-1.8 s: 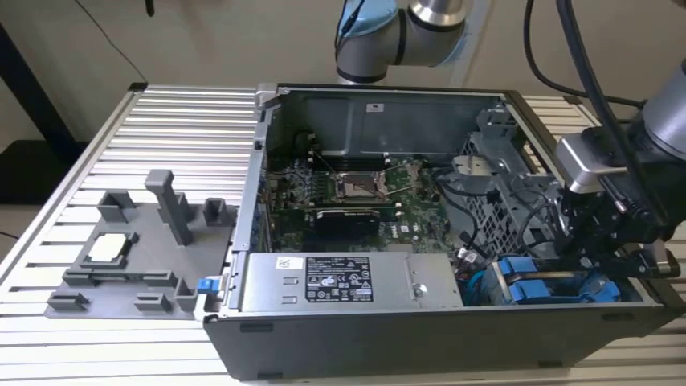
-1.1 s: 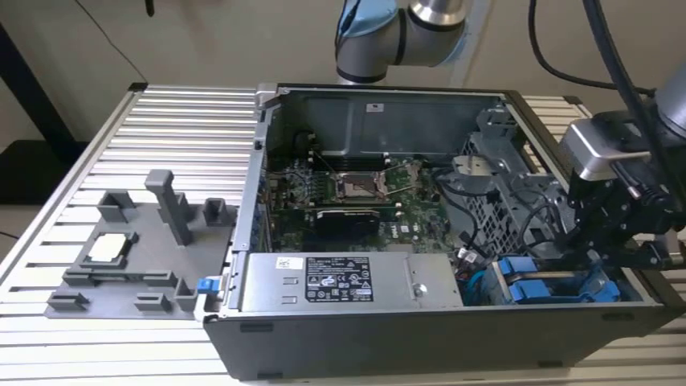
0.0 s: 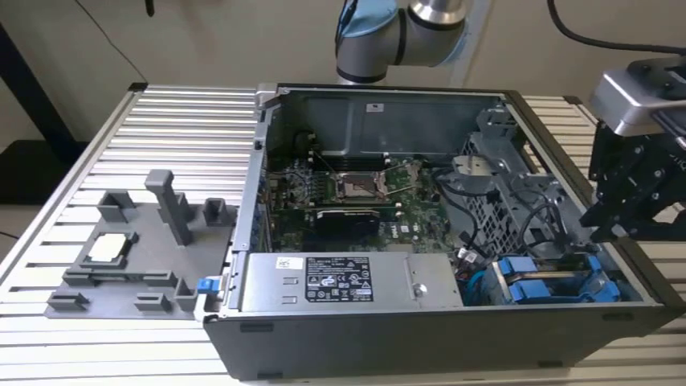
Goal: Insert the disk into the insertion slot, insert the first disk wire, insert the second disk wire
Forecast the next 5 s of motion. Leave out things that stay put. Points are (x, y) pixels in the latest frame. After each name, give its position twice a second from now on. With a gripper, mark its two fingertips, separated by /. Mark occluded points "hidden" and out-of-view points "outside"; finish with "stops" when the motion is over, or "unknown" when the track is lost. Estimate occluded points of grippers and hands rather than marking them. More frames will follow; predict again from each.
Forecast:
gripper: (593, 221)/(602, 235) (597, 216)/(607, 230) (597, 216)/(607, 230) (592, 210)/(602, 224) (584, 201)/(593, 214) (577, 195)/(586, 207) (569, 191)/(577, 203) (559, 186)/(566, 198) (546, 181)/(553, 192) (533, 179)/(540, 190) (516, 179)/(522, 191)

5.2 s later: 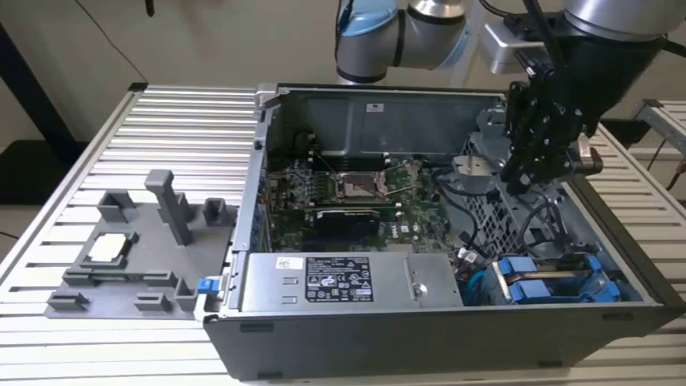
gripper: (509, 180)/(515, 191) (503, 184)/(509, 195) (497, 186)/(503, 197) (492, 189)/(498, 199) (487, 190)/(494, 201) (485, 190)/(491, 201) (486, 190)/(493, 200) stops

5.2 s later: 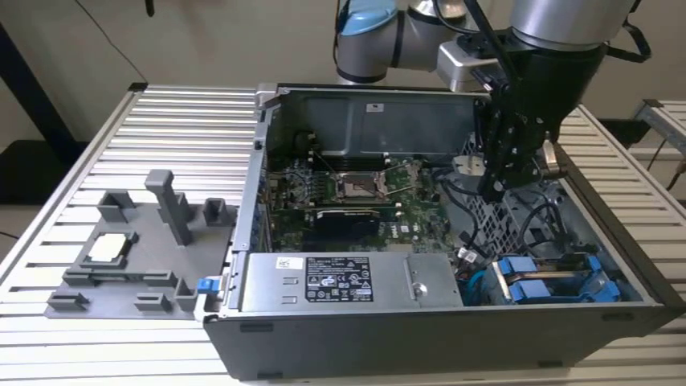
black disk cable: (466, 192) (468, 195) (470, 198) (474, 201) (481, 205) (487, 209) (493, 212) (501, 216) (512, 217) (511, 215) (509, 213)
gripper: (489, 194)/(492, 198) (490, 195)/(492, 199) (495, 202)/(498, 206) (502, 211)/(505, 215) (510, 220)/(513, 224) (523, 233)/(527, 238) (533, 241)/(537, 246) (544, 249)/(548, 254) (555, 255)/(559, 261) (553, 247)/(557, 252) (547, 234)/(550, 240)

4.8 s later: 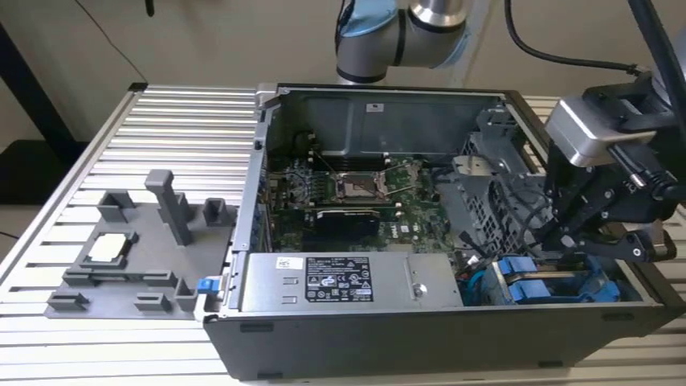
black disk cable: (509, 212) (510, 213) (511, 214) (513, 214) (516, 215) (520, 217) stops
gripper: (549, 239)/(552, 244) (550, 236)/(553, 242) (551, 240)/(554, 245) (550, 243)/(553, 249) (556, 245)/(559, 251) (557, 248)/(560, 253) (558, 250)/(560, 255) stops

